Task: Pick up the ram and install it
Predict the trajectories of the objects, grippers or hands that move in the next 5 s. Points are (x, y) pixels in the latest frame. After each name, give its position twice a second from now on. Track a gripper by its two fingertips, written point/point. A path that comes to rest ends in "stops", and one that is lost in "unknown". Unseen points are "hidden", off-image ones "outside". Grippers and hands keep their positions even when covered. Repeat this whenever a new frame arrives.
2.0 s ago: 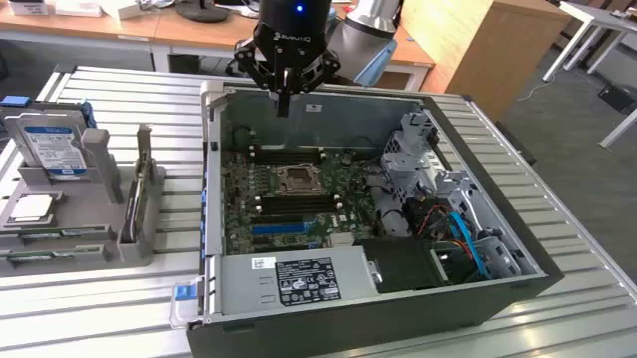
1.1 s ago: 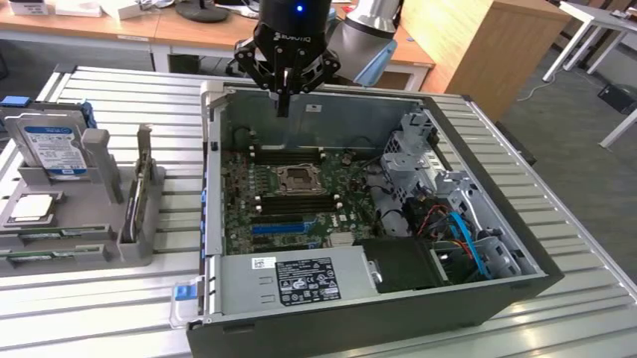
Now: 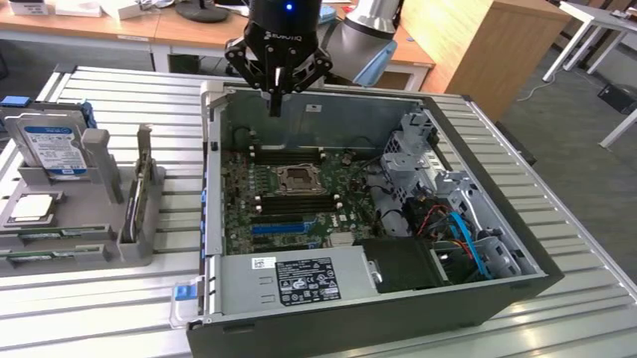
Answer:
black robot gripper: (272, 115)/(278, 115) (264, 115)/(270, 115) (256, 115)/(262, 115) (251, 115)/(257, 115) (245, 115)/(251, 115) (238, 114)/(244, 114) (230, 114)/(236, 114) (221, 114)/(227, 114) (212, 114)/(219, 114) (203, 113)/(210, 113) (195, 113)/(202, 113)

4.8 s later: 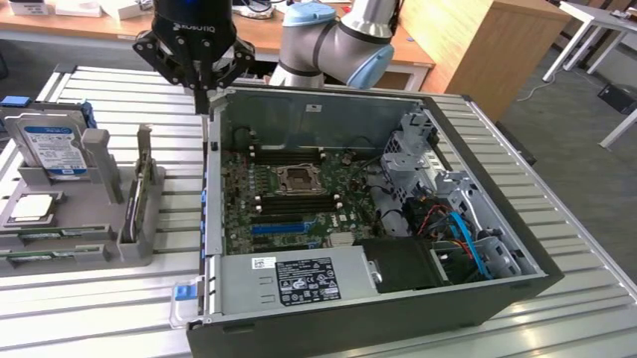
black robot gripper: (199, 113)/(206, 113) (188, 113)/(195, 113) (177, 112)/(184, 112) (166, 112)/(173, 112) (157, 112)/(164, 112) (145, 111)/(152, 111) (133, 111)/(140, 111) (120, 110)/(128, 110) (107, 110)/(115, 110) (93, 110)/(101, 110) (78, 109)/(86, 109)

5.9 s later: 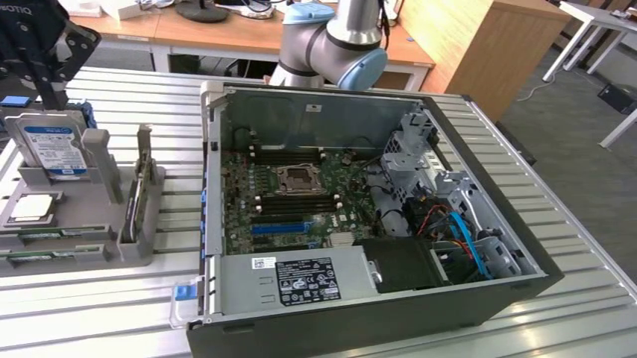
black robot gripper: (51, 108)/(60, 108) (38, 108)/(47, 108) (26, 108)/(35, 108) (13, 107)/(22, 107) (9, 107)/(18, 107) (8, 107)/(17, 107) (7, 109)/(16, 109) (5, 111)/(14, 111) stops

